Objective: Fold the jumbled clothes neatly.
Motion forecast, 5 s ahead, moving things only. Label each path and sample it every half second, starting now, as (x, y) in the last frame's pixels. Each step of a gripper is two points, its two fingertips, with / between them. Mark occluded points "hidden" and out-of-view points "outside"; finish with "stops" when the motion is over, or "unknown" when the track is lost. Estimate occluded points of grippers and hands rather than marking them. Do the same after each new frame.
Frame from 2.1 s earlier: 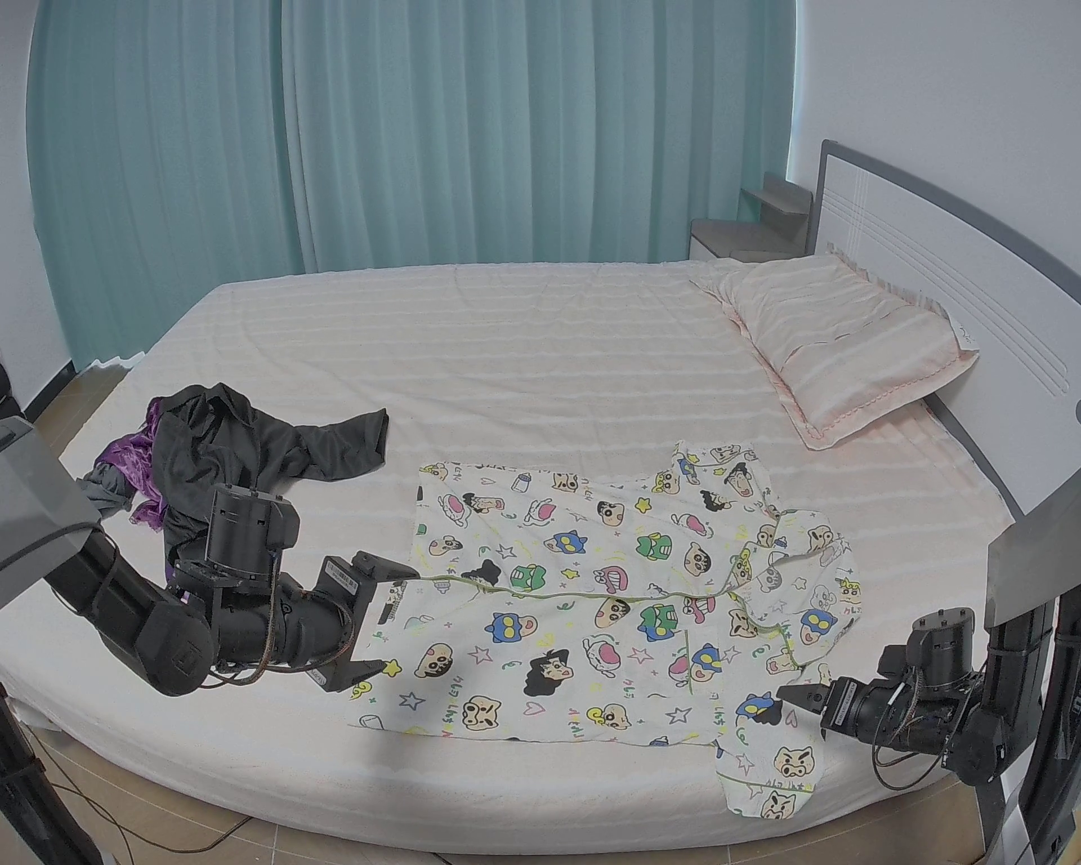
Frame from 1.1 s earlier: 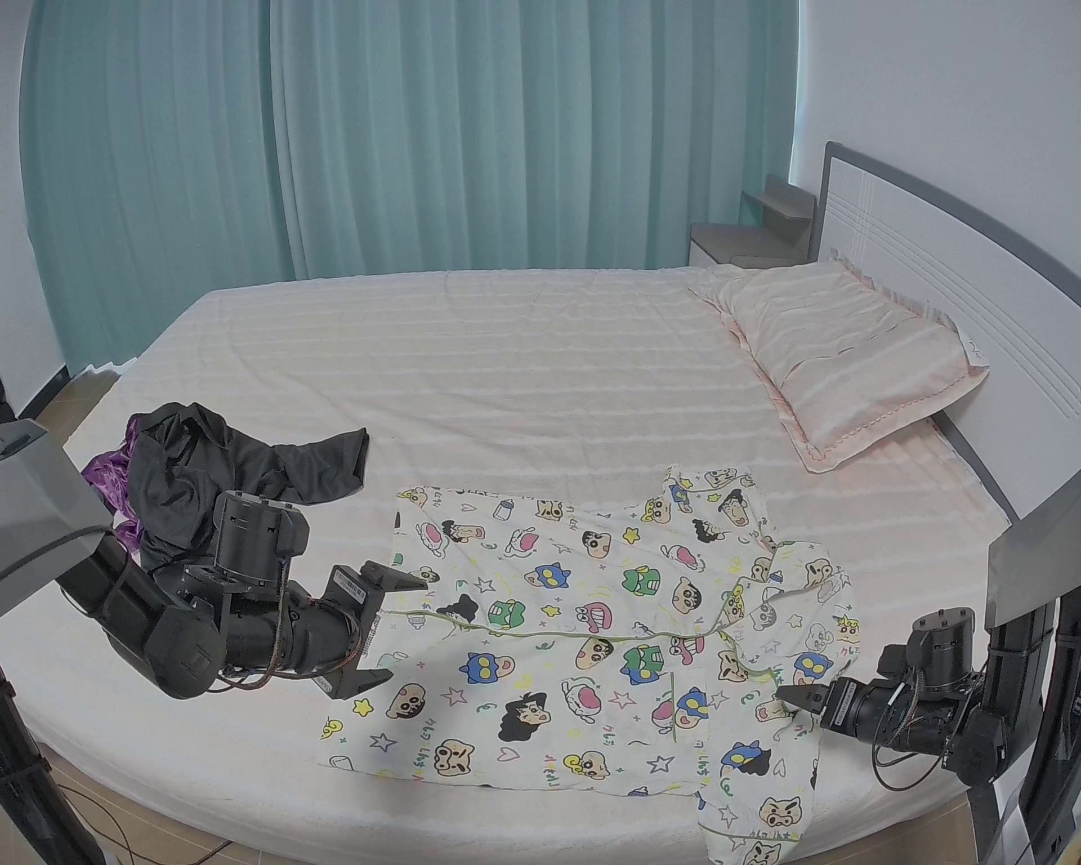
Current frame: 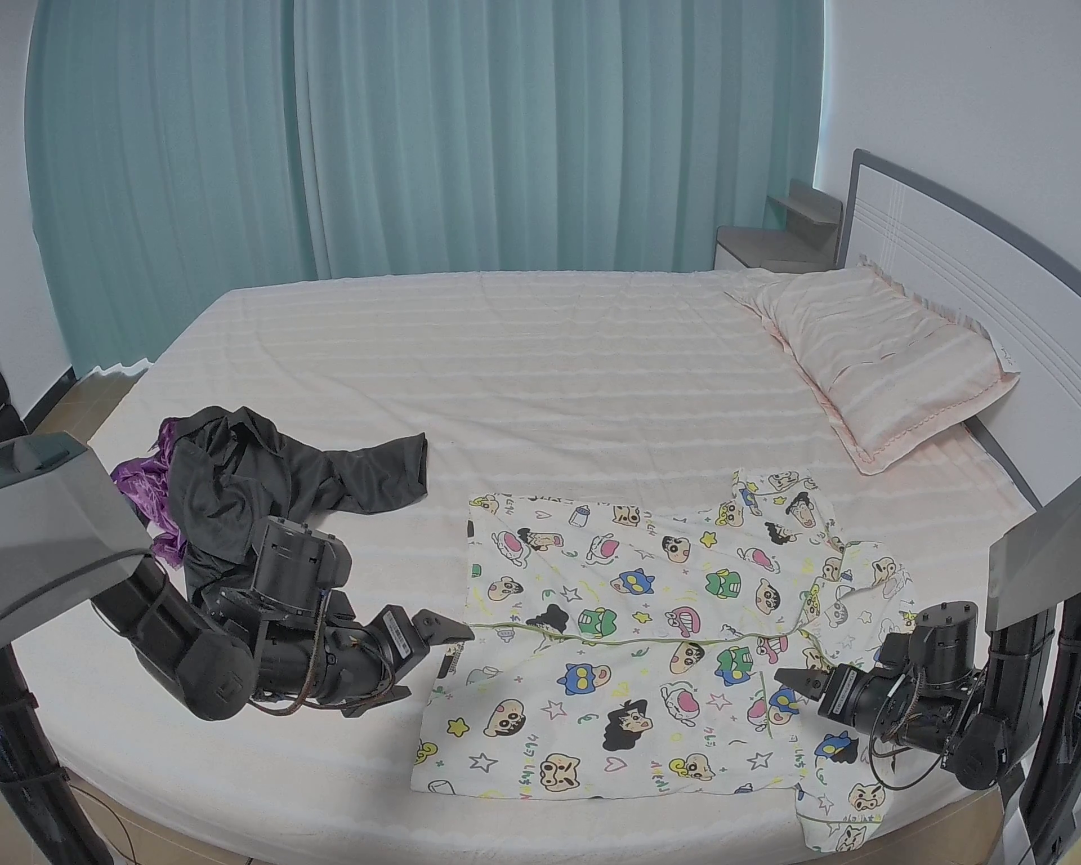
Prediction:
robot's left gripper: (410, 690)/(470, 637) (416, 691)/(489, 691) (436, 679)/(507, 688) (456, 692)/(526, 705) (478, 701)/(481, 702) (508, 728)/(511, 729) (517, 771)/(521, 772) (501, 776)/(541, 792) (505, 765)/(588, 762) (463, 743)/(526, 697) (447, 725)/(515, 688)

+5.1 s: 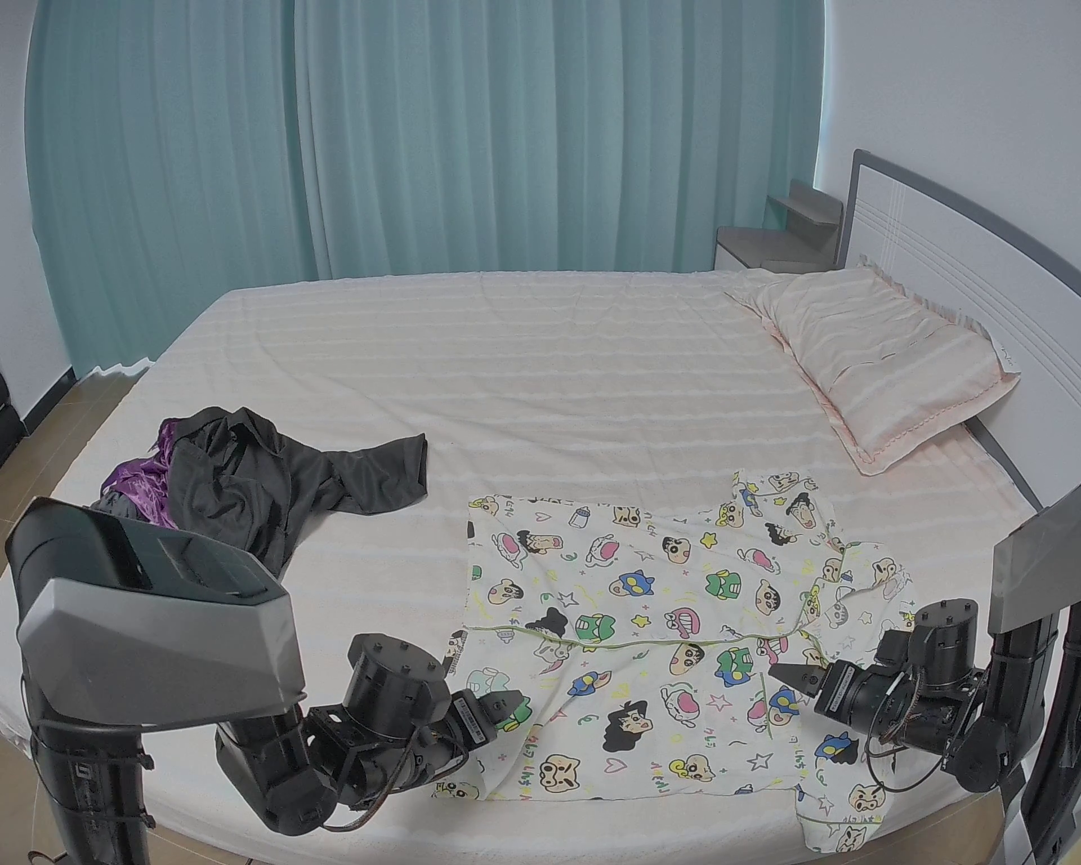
robot's left gripper: (446, 729)/(516, 695) (462, 741)/(535, 713) (474, 726)/(539, 699) (493, 706)/(497, 704) (481, 720)/(485, 719) (450, 735)/(524, 706) (472, 733)/(540, 708) (482, 702)/(484, 701) (468, 652)/(471, 651) (436, 599)/(439, 598) (393, 595)/(455, 573)

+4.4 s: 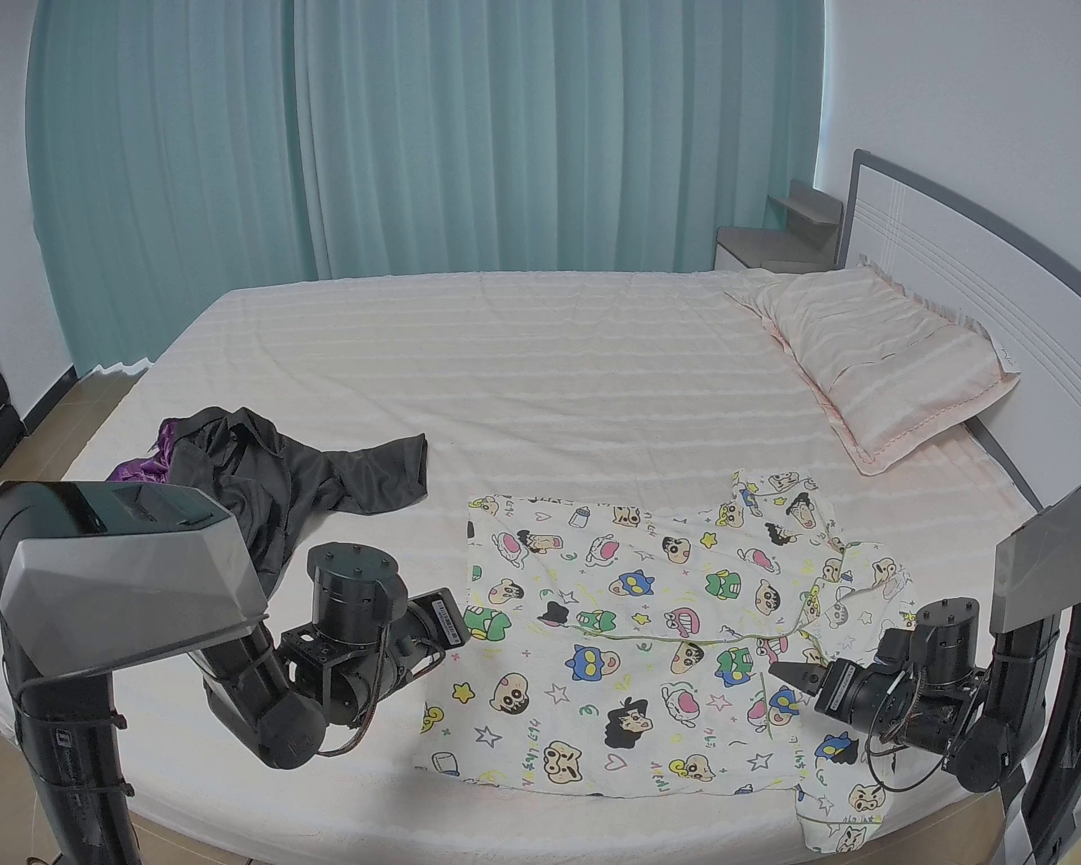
white cartoon-print pajama shirt: (669, 650) (669, 650) (669, 650) (669, 650) (669, 650) (669, 650) (669, 650) (669, 646) (669, 622) (669, 603) (669, 603)
robot's left gripper: (444, 597)/(446, 596) (401, 599)/(443, 585) (393, 611)/(461, 588) (432, 649)/(494, 637) (446, 636)/(508, 626) (466, 633)/(517, 621) (422, 595)/(424, 594) (387, 643)/(389, 642) (424, 717)/(427, 716) (432, 724)/(435, 722) (413, 728)/(483, 693)
robot's right gripper: (774, 667)/(823, 691) (774, 667)/(823, 691) (775, 667)/(824, 691) (774, 667)/(824, 691) (774, 668)/(823, 692) (773, 670)/(823, 694) (774, 670)/(823, 694) (800, 652)/(849, 678) (822, 640)/(870, 666) stops

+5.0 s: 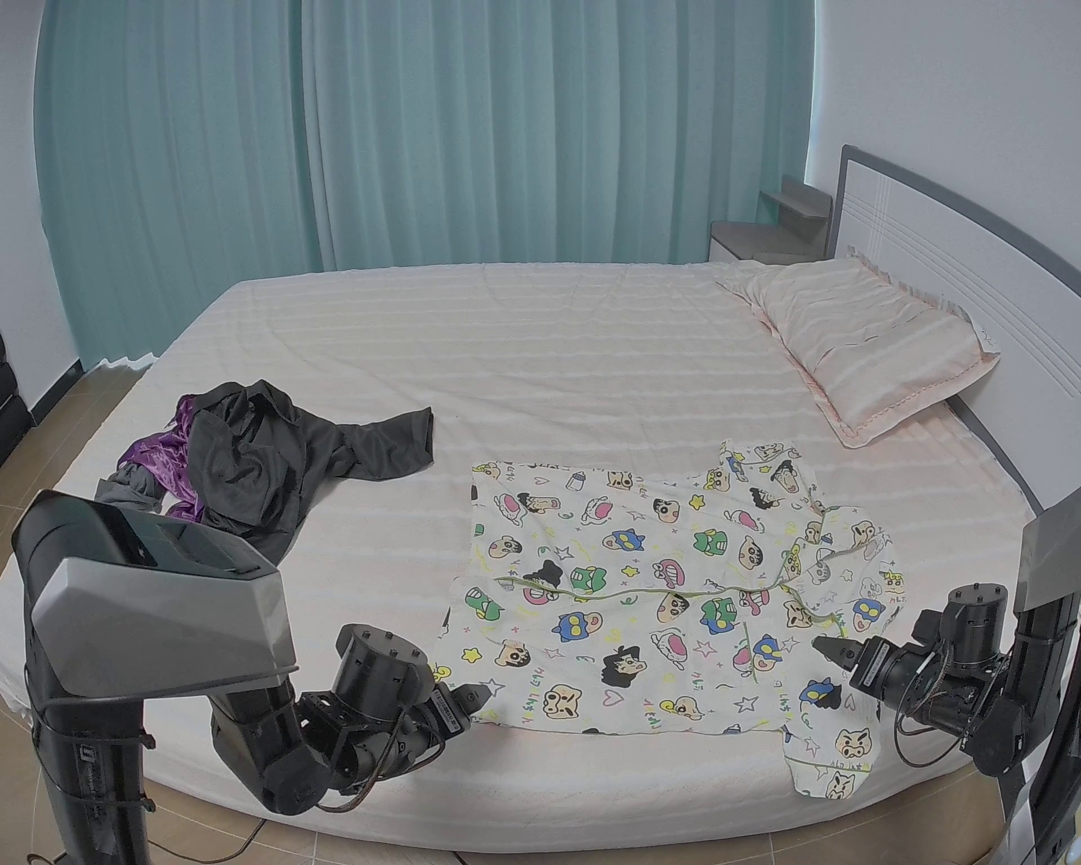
white cartoon-print pajama shirt: (669, 603) (669, 603) (668, 604) (667, 605) (666, 606) (665, 612) (665, 627) (648, 641) (615, 653) (600, 681) (600, 689)
robot's left gripper: (413, 728)/(483, 693) (431, 701)/(493, 674) (437, 718)/(441, 716) (427, 749)/(431, 747) (398, 751)/(437, 737) (365, 713)/(429, 663) (365, 695)/(423, 639) stops
robot's right gripper: (818, 642)/(866, 668) (816, 642)/(865, 668) (818, 641)/(866, 667) (818, 641)/(866, 667) (818, 641)/(866, 667) (815, 641)/(864, 667) (813, 642)/(862, 667) (810, 643)/(860, 668) (810, 643)/(860, 668) (810, 599)/(858, 626) (784, 510)/(833, 544)

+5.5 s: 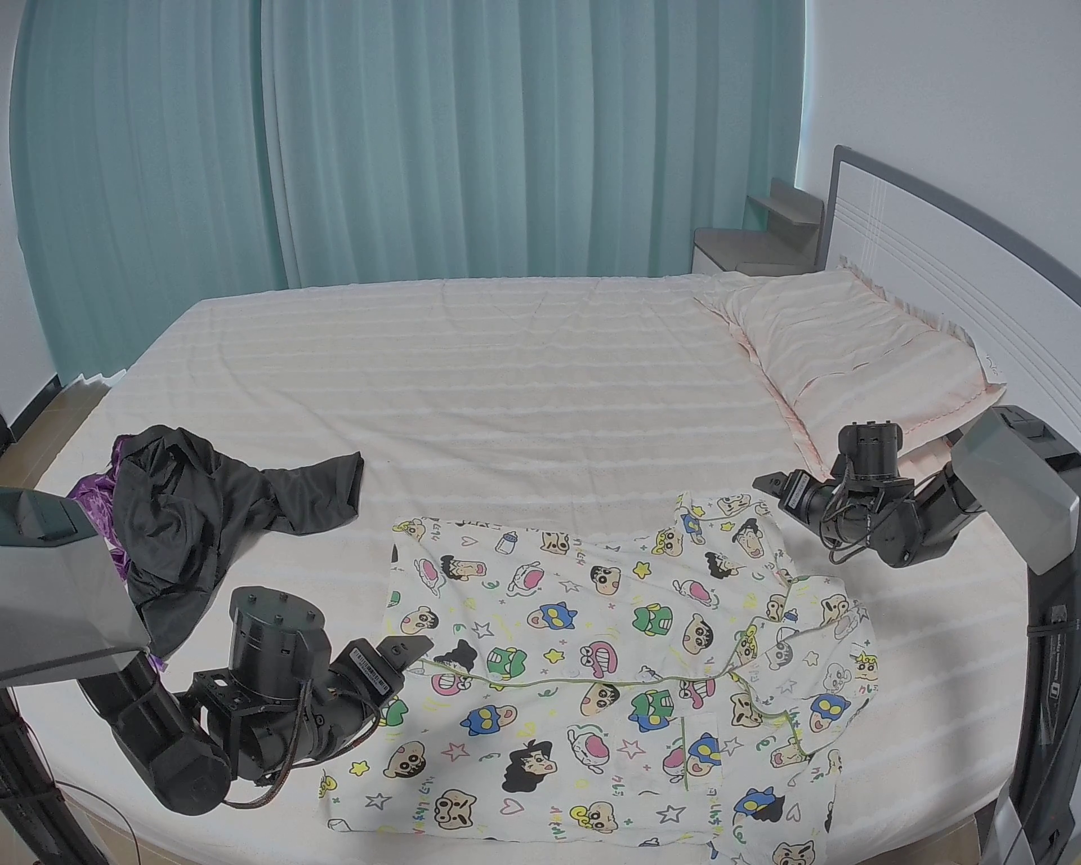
white cartoon-print pajama shirt: (600, 689) (600, 689) (602, 687) (603, 686) (603, 686) (603, 675) (609, 632) (615, 591) (615, 588) (613, 588) (647, 590)
robot's left gripper: (371, 701)/(427, 644) (369, 708)/(425, 651) (368, 713)/(424, 657) (368, 714)/(424, 658) (369, 714)/(425, 659) (371, 721)/(426, 664) (369, 734)/(423, 677) (379, 741)/(424, 679) (373, 732)/(415, 668) (366, 726)/(406, 659) (368, 737)/(422, 682)
robot's right gripper: (758, 485)/(805, 518) (744, 489)/(790, 522) (760, 507)/(762, 509) (778, 479)/(780, 480) (775, 465)/(815, 499) (811, 499)/(855, 529) (850, 529)/(894, 565) (837, 579)/(873, 628) (820, 611)/(854, 662) stops

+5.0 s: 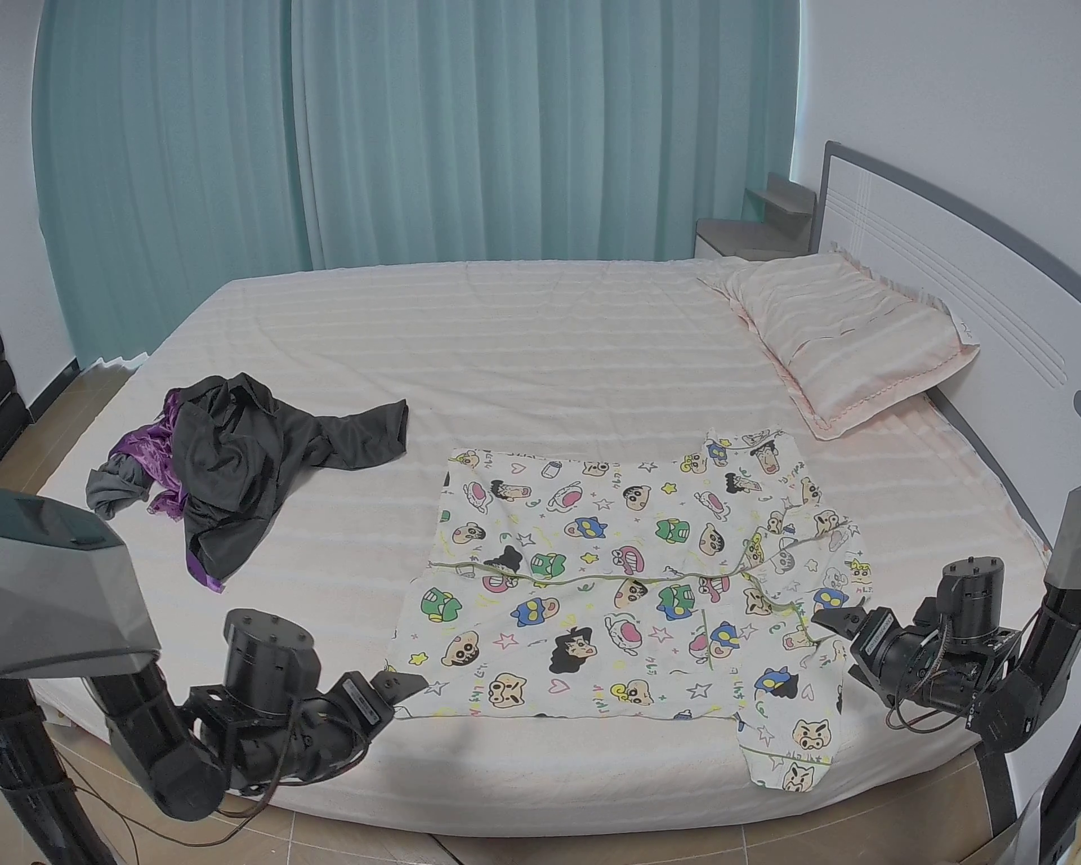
robot's left gripper: (368, 737)/(422, 682) (390, 749)/(463, 714) (397, 726)/(466, 689) (416, 699)/(420, 697) (408, 665)/(411, 663) stops
robot's right gripper: (818, 616)/(853, 667) (818, 617)/(853, 668) (819, 618)/(854, 669) (821, 622)/(857, 671) (817, 646)/(866, 675) (795, 660)/(846, 677) (819, 632)/(821, 633) (812, 608)/(834, 618) (861, 603)/(902, 629) (852, 662)/(891, 673) (811, 697)/(853, 697)

